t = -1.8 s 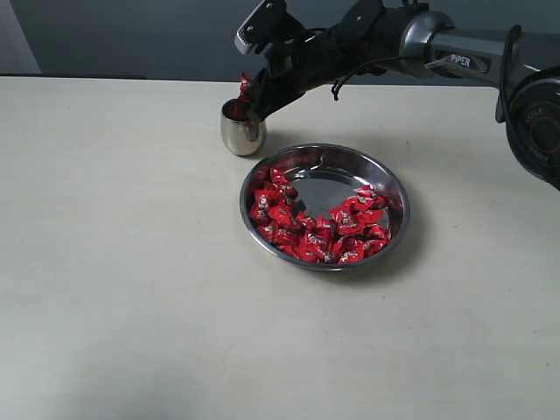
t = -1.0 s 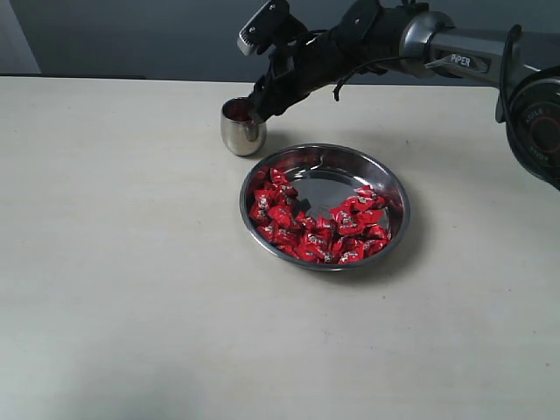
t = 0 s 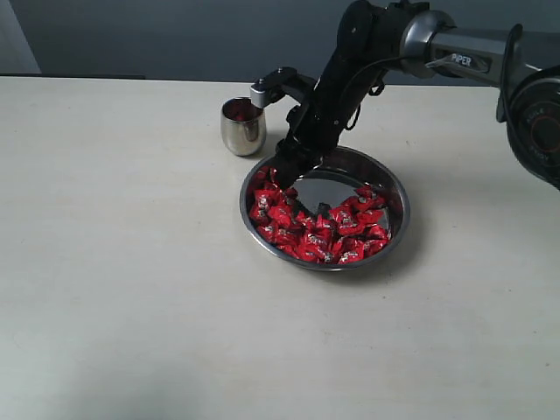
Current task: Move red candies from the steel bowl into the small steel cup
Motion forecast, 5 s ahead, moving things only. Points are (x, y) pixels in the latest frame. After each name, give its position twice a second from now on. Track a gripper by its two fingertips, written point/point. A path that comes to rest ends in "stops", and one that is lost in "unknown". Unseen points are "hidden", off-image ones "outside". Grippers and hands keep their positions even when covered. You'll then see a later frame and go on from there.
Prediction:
red wrapped candy: (285, 191) (283, 189) (281, 184) (273, 137) (254, 81) (245, 109) (243, 118) stops
robot's right gripper: (276, 187)/(292, 173) (277, 197)/(291, 185) (282, 191)/(288, 186) (276, 142)/(283, 136) (259, 76)/(262, 74) (243, 101)/(254, 92) (252, 112)/(264, 101) (299, 180)/(310, 169) (317, 220)/(327, 209) (354, 182)/(367, 175) (348, 191)/(363, 182)

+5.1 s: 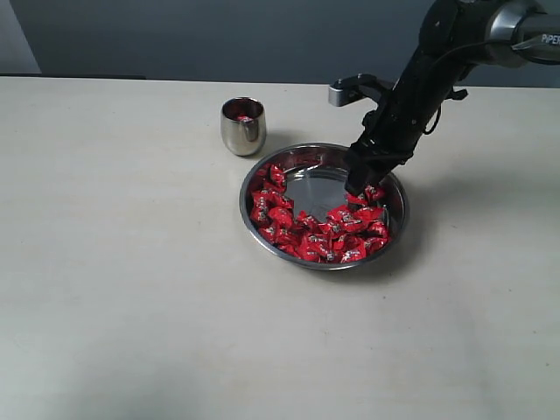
red wrapped candy: (358, 198) (346, 197) (329, 179) (304, 133) (278, 87) (258, 77) (245, 67) (239, 85) (236, 110) (235, 115) (235, 115)
robot's right gripper: (346, 192)/(364, 182) (336, 210)/(353, 199) (335, 186)/(343, 181) (287, 133)/(295, 129) (275, 90)/(282, 83) (261, 100)/(267, 92) (245, 81)/(252, 71) (242, 91)/(249, 82) (238, 96)/(251, 80) (279, 131)/(293, 116) (311, 164)/(324, 150)

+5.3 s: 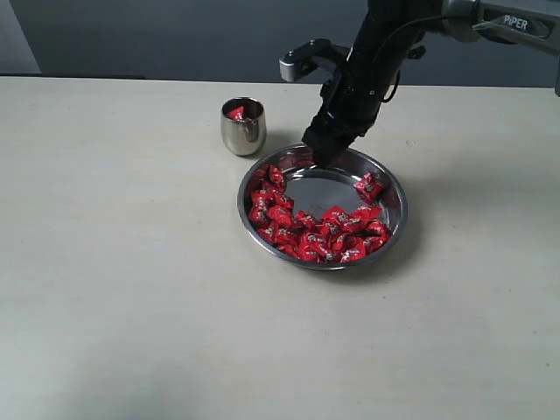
red wrapped candy: (305, 221) (305, 221) (305, 221) (302, 219) (286, 175) (259, 110) (248, 109) stops
robot's right gripper: (312, 167)/(326, 156) (302, 187)/(317, 179) (304, 216)/(319, 209) (297, 231)/(311, 225) (293, 189)/(294, 189) (248, 81)/(249, 80) (245, 85)/(252, 82) (243, 132)/(249, 127) (300, 181)/(306, 176) (319, 195)/(325, 190) (285, 202)/(304, 192)

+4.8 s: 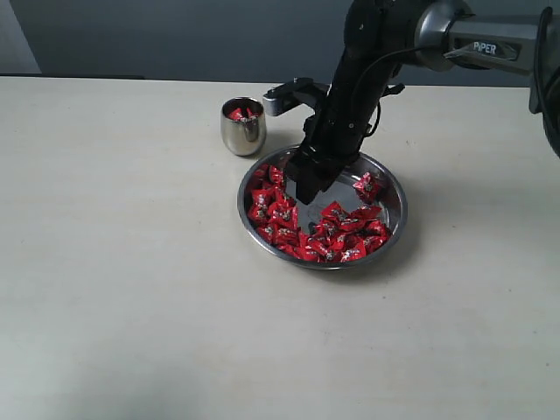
red wrapped candy: (283, 215) (277, 213) (275, 204) (261, 135) (255, 90) (253, 73) (247, 93) (244, 110) stops
robot's right gripper: (298, 202)/(315, 190) (279, 229)/(297, 222) (286, 221)/(286, 220) (270, 155)/(270, 155) (268, 96)/(269, 96) (258, 89)/(258, 89) (253, 88)/(262, 83) (242, 98)/(259, 90) (284, 139)/(300, 128) (301, 185)/(314, 176) (279, 208)/(292, 201)

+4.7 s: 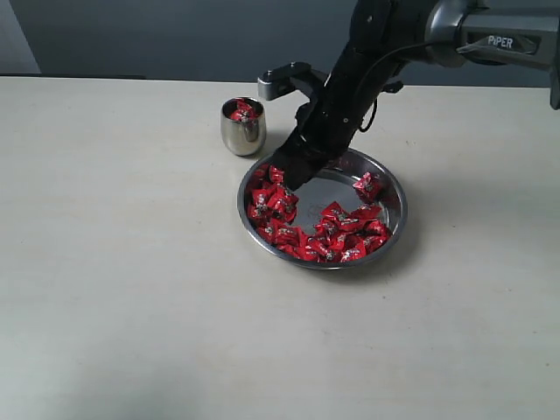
red wrapped candy: (283, 204) (283, 207) (283, 210) (282, 211) (282, 204) (278, 155) (248, 78) (244, 99) (242, 112) stops
robot's right gripper: (285, 187)/(297, 179) (271, 208)/(283, 201) (267, 213)/(285, 202) (277, 213)/(280, 211) (278, 202)/(278, 202) (279, 153)/(279, 153) (247, 69)/(247, 69) (242, 90)/(242, 90) (236, 97)/(250, 92) (227, 58)/(241, 51) (264, 117)/(264, 116)

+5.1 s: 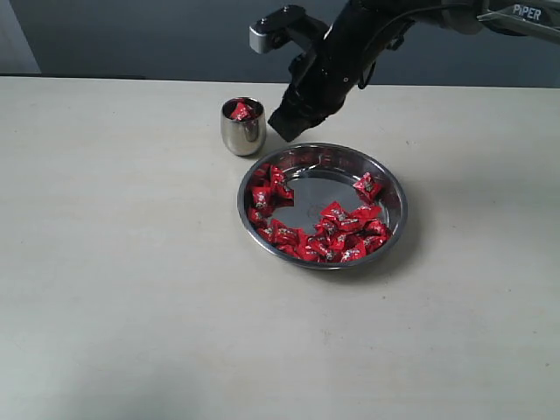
red wrapped candy: (283, 192) (284, 192) (283, 192) (283, 183) (265, 125) (256, 105) (252, 98) stops
robot's right gripper: (277, 135)/(277, 134) (278, 199)/(293, 188) (277, 189)/(284, 185) (283, 185)/(283, 184) (260, 122)/(260, 122) (259, 84)/(260, 84) (252, 101)/(256, 100) (245, 74)/(257, 70) (255, 28)/(255, 28) (386, 40)/(386, 40) (454, 118)/(455, 118)

